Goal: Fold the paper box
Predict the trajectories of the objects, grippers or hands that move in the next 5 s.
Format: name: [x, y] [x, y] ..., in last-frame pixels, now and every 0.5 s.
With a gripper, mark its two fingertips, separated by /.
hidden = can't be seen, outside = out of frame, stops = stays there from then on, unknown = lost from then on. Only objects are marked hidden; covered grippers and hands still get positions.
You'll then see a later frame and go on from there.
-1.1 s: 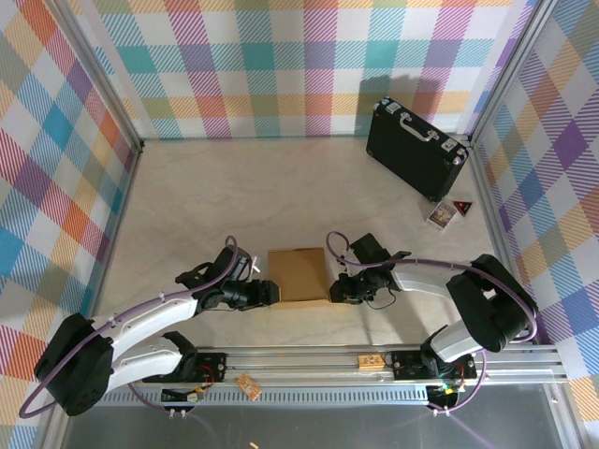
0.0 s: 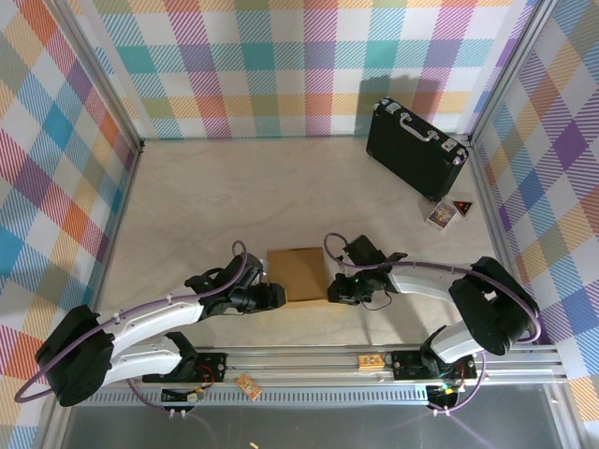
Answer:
brown cardboard box: [298, 277] [300, 278] [300, 279] [299, 279] [299, 278] [300, 278] [301, 277] [301, 281] [303, 280] [315, 262] [330, 222]
robot's left gripper: [269, 302]/[284, 299] [270, 303]/[285, 300] [269, 303]/[284, 301] [269, 304]/[283, 302] [271, 303]/[285, 301] [272, 302]/[286, 300] [255, 293]/[274, 290] [252, 296]/[271, 293] [277, 298]/[291, 295] [287, 275]/[300, 273] [305, 225]/[316, 221]
robot's right gripper: [329, 301]/[332, 301] [334, 304]/[338, 304] [332, 309]/[335, 310] [331, 308]/[333, 308] [328, 308]/[329, 309] [327, 308]/[328, 309] [336, 295]/[340, 296] [330, 259]/[340, 260] [326, 276]/[333, 276] [337, 270]/[343, 270] [348, 229]/[354, 231]

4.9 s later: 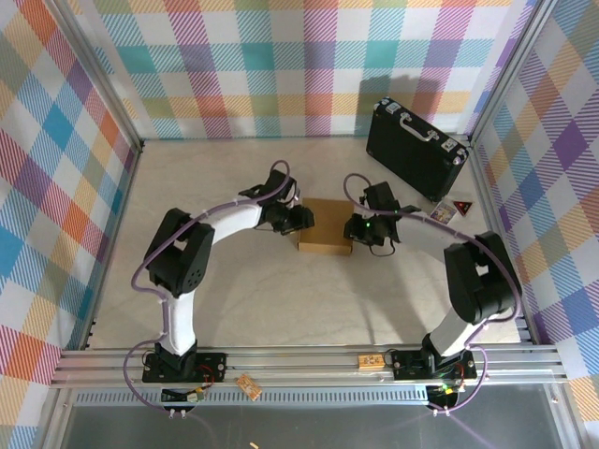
brown cardboard box: [327, 226] [344, 206] stops
robot's left gripper: [301, 230]/[313, 226] [321, 207]/[331, 203] [327, 198]/[339, 191] [320, 215]/[333, 207] [295, 201]/[312, 195] [226, 213]/[251, 209] [181, 243]/[214, 239] [176, 246]/[206, 241] [185, 222]/[215, 218] [183, 227]/[214, 222] [182, 229]/[214, 224]
robot's right gripper: [345, 235]/[351, 237] [363, 212]/[369, 215] [367, 206]/[374, 209] [364, 204]/[373, 208] [371, 192]/[386, 197] [382, 222]/[407, 222] [390, 246]/[421, 240] [392, 238]/[425, 234] [398, 208]/[429, 208] [396, 212]/[427, 212] [397, 212]/[427, 212]

